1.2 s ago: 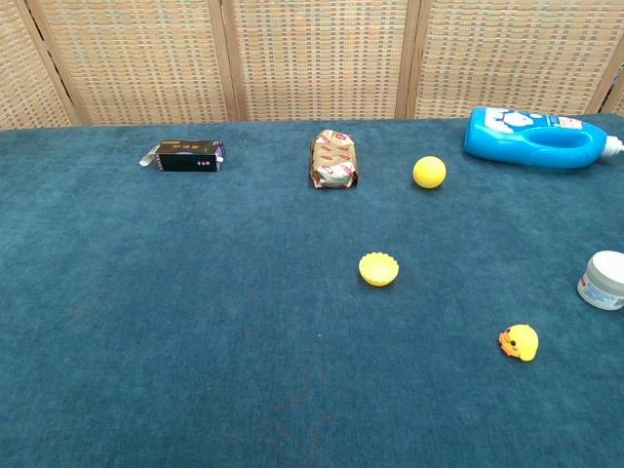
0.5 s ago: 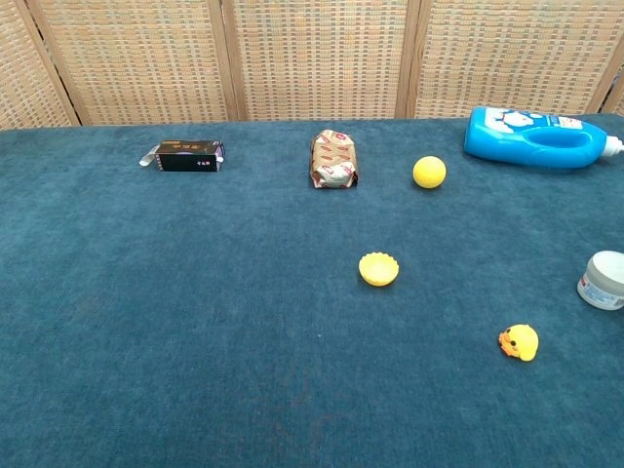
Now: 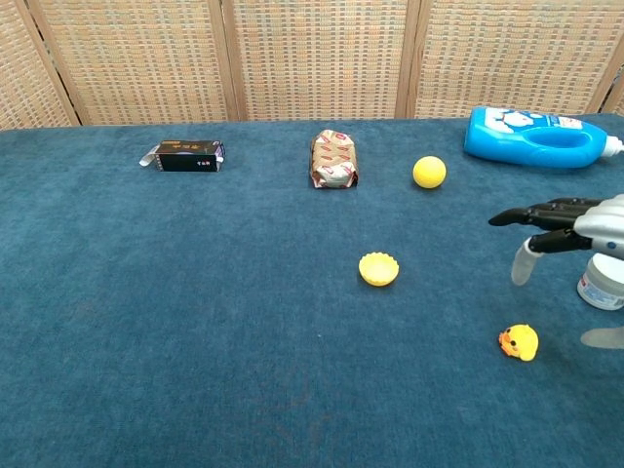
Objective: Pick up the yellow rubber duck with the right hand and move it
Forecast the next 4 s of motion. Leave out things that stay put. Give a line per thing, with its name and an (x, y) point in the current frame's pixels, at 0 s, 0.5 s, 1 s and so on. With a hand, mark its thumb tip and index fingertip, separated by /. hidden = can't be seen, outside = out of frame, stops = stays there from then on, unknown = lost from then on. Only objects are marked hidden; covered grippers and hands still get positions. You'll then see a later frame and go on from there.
yellow rubber duck: (519, 342) (519, 342) (519, 342) (516, 337) (489, 297) (428, 253) (380, 257) (379, 263) (379, 265)
right hand: (583, 338)/(519, 283) (557, 355)/(506, 314) (542, 356)/(500, 324) (532, 348)/(500, 323) (504, 308)/(476, 284) (441, 262)/(418, 241) (390, 265)/(369, 246) (389, 271)/(351, 241) (402, 257)/(340, 198)

